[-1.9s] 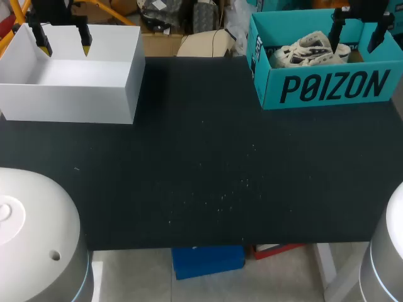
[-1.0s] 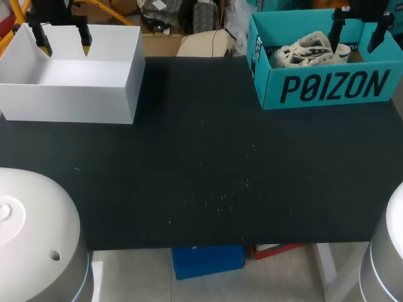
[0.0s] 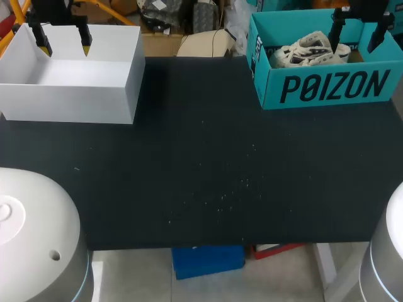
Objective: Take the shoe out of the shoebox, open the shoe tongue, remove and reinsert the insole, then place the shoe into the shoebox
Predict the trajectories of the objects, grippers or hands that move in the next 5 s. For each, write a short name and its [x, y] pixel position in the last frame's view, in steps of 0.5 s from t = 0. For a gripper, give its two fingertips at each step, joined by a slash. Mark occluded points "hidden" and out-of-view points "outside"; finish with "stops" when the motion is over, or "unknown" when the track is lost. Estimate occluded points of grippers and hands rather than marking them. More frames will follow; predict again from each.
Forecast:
robot's right gripper: [335, 52]/[367, 52] [333, 54]/[362, 47] [339, 60]/[358, 43] [325, 56]/[329, 34] [325, 49]/[319, 32] [335, 44]/[329, 34] [338, 54]/[334, 47] [333, 63]/[331, 59] [328, 71]/[326, 67] [328, 74]/[326, 71] [335, 65]/[333, 59]

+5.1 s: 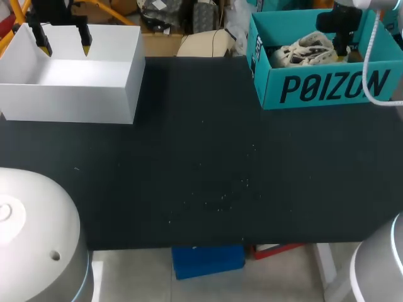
black and cream canvas sneaker: [322, 73] [322, 73] [322, 73] [322, 73] [322, 73] [322, 73] [322, 73] [322, 73] [323, 74] [332, 59] [327, 37]
robot's right gripper: [338, 60]/[336, 55] [342, 42]/[340, 35] [339, 42]/[336, 35] [334, 58]/[332, 50] [334, 59]/[331, 52] [331, 62]/[329, 56] [329, 69]/[327, 63] [328, 75]/[326, 70] [327, 72]/[327, 72] [336, 55]/[336, 55] [333, 27]/[333, 27]

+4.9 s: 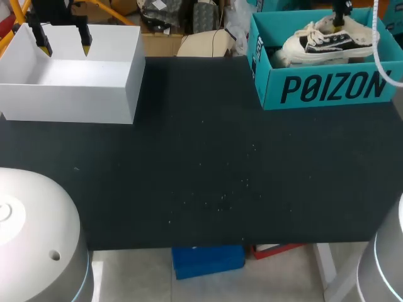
black and cream canvas sneaker: [331, 42] [310, 21] [271, 66] [232, 111] [208, 143] [208, 153] stops
robot's right gripper: [335, 33]/[335, 32] [314, 9]/[313, 9] [268, 44]/[268, 44] [225, 105]/[225, 105] [216, 136]/[216, 135] [215, 144]/[215, 143] [218, 133]/[217, 116] [239, 133]/[236, 107] [250, 135]/[247, 109] [251, 136]/[248, 110] [250, 146]/[250, 121]

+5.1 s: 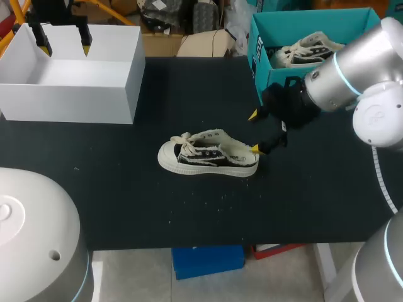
robot's left gripper: [51, 54]/[84, 54] [51, 54]/[84, 54] [51, 54]/[84, 54] [51, 54]/[84, 54] [51, 54]/[84, 54] [51, 54]/[84, 54] [51, 54]/[84, 54] [51, 54]/[84, 54] [51, 54]/[84, 54] [51, 54]/[84, 54] [83, 49]/[117, 49]
robot's right gripper: [250, 151]/[250, 125] [252, 160]/[253, 136] [249, 166]/[251, 142] [244, 171]/[248, 148] [241, 173]/[244, 150] [238, 173]/[241, 150] [239, 170]/[242, 147] [238, 170]/[240, 147] [238, 172]/[240, 150] stops

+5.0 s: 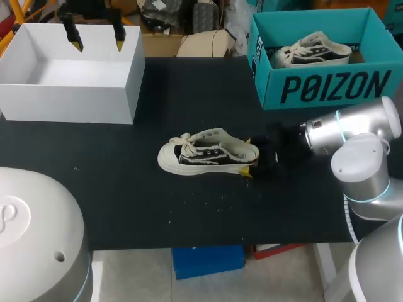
robot's left gripper: [83, 49]/[117, 49] [108, 63]/[143, 65] [121, 71]/[155, 73] [165, 99]/[199, 104] [192, 119]/[224, 127] [201, 133]/[231, 144] [200, 139]/[228, 151] [205, 143]/[218, 149] [216, 143]/[217, 143] [206, 129]/[206, 129] [183, 131]/[189, 132]

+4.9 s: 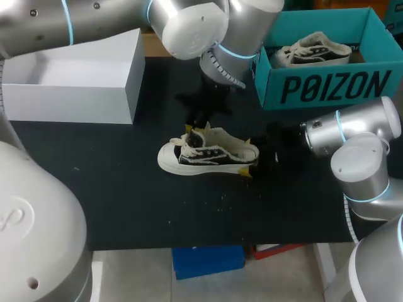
robot's left gripper: [188, 131]/[190, 132] [160, 128]/[185, 133] [144, 136]/[175, 142] [138, 141]/[170, 146] [150, 120]/[182, 129] [196, 122]/[205, 127] [203, 124]/[203, 124] [205, 126]/[205, 126] [207, 130]/[207, 130] [213, 132]/[213, 132] [217, 134]/[217, 134]

